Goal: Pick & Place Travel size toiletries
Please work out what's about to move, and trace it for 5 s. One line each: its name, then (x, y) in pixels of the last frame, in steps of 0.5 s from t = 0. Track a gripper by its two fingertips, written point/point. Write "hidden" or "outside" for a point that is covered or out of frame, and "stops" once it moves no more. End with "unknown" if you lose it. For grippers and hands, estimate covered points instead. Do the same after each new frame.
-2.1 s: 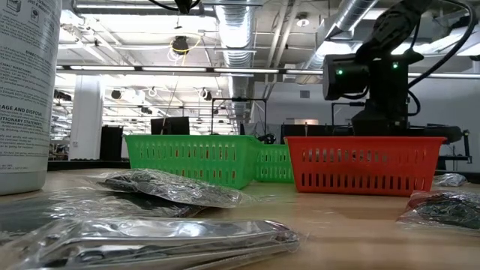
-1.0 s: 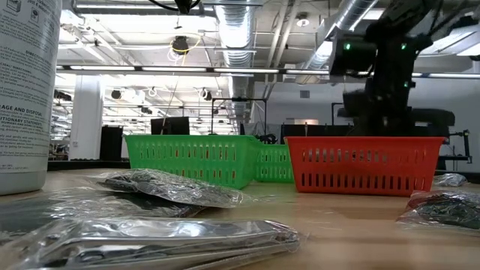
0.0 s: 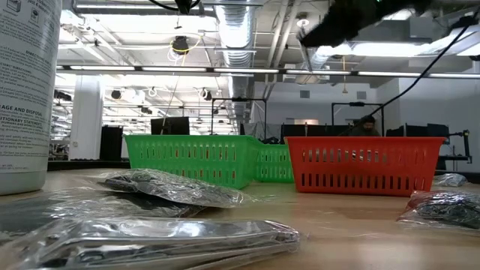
robot's left gripper: outside outside outside outside outside (274, 3)/outside outside (273, 9)/(274, 6) (252, 24)/(252, 23) (230, 66)/(230, 65) (215, 93)/(216, 93)
robot's right gripper: (298, 43)/(297, 44) outside outside outside outside outside outside outside outside stops

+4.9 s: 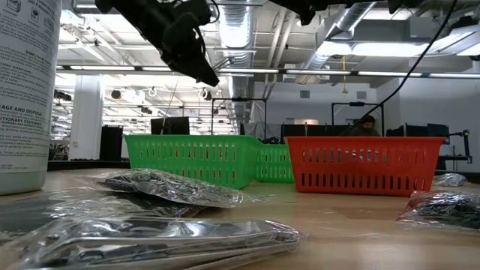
robot's left gripper: (218, 85)/(218, 85) (204, 125)/(205, 125) (201, 134)/(202, 134) (203, 133)/(204, 133) (206, 130)/(207, 130) (209, 123)/(212, 123) (202, 132)/(208, 130) (206, 147)/(213, 145) (205, 151)/(213, 151) (206, 156)/(214, 154) (209, 161)/(213, 160)

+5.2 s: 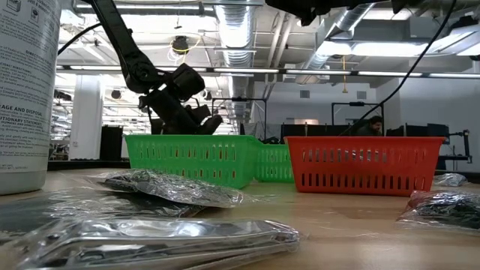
white vanity pack in clear wrapper: hidden hidden (227, 129) (228, 98) (230, 80) (222, 70) (212, 62) (206, 59) (205, 64) (199, 95) (191, 138)
robot's left gripper: (215, 159)/(215, 159) (218, 150)/(218, 150) (224, 110)/(224, 110) (223, 75)/(223, 75) (224, 56)/(224, 56) (224, 43)/(224, 43) (211, 22)/(211, 22) (203, 27)/(203, 27) (203, 29)/(203, 28) (203, 30)/(203, 27) (207, 36)/(206, 32)

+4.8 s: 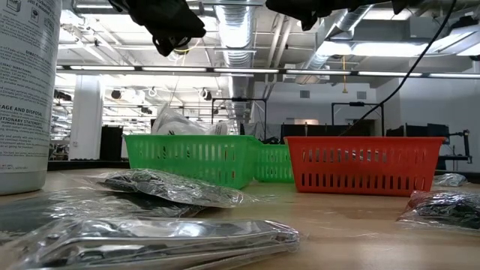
robot's left gripper: (204, 32)/(203, 28) (213, 52)/(213, 49) (213, 73)/(214, 71) (203, 86)/(205, 85) (195, 89)/(197, 88) (192, 109)/(194, 108) (195, 130)/(201, 128) (194, 149)/(202, 148) (196, 159)/(204, 158) (193, 158)/(202, 157) (192, 162)/(201, 161)

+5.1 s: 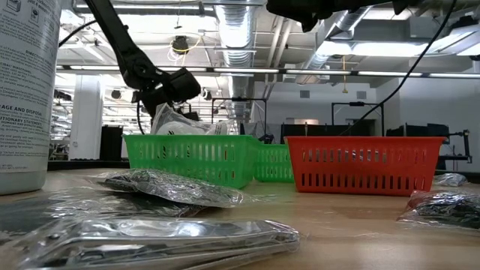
clear bag of cotton balls: hidden hidden hidden hidden hidden hidden hidden (225, 90) (222, 80) (217, 73) (207, 80)
robot's left gripper: (191, 166)/(200, 165) (191, 170)/(200, 169) (191, 169)/(200, 169) (195, 169)/(196, 169) (197, 169)/(197, 169) (206, 129)/(206, 129) (209, 95)/(209, 95) (214, 86)/(214, 86) (208, 74)/(208, 74) (184, 68)/(184, 68) (178, 72)/(178, 72)

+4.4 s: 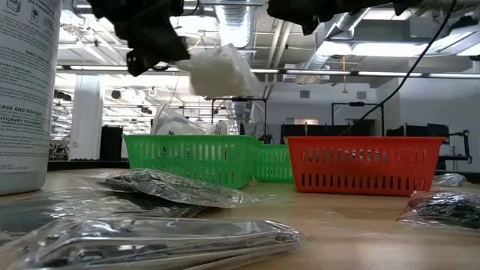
clear bag of cotton balls: (219, 72) (209, 79) (200, 85) (194, 91) (197, 103) hidden hidden hidden hidden hidden hidden
white wipes canister: (25, 94) (25, 94) (25, 94) (25, 94) (25, 94) (25, 94) (18, 94) (12, 93) stops
robot's left gripper: (191, 64)/(191, 64) (179, 71)/(179, 71) (168, 74)/(168, 74) (164, 76)/(164, 75) (166, 80)/(169, 72) (171, 80)/(175, 69) (153, 62)/(150, 48) (162, 29)/(153, 13) (205, 17)/outside (197, 48)/(185, 33) (159, 86)/(137, 75)

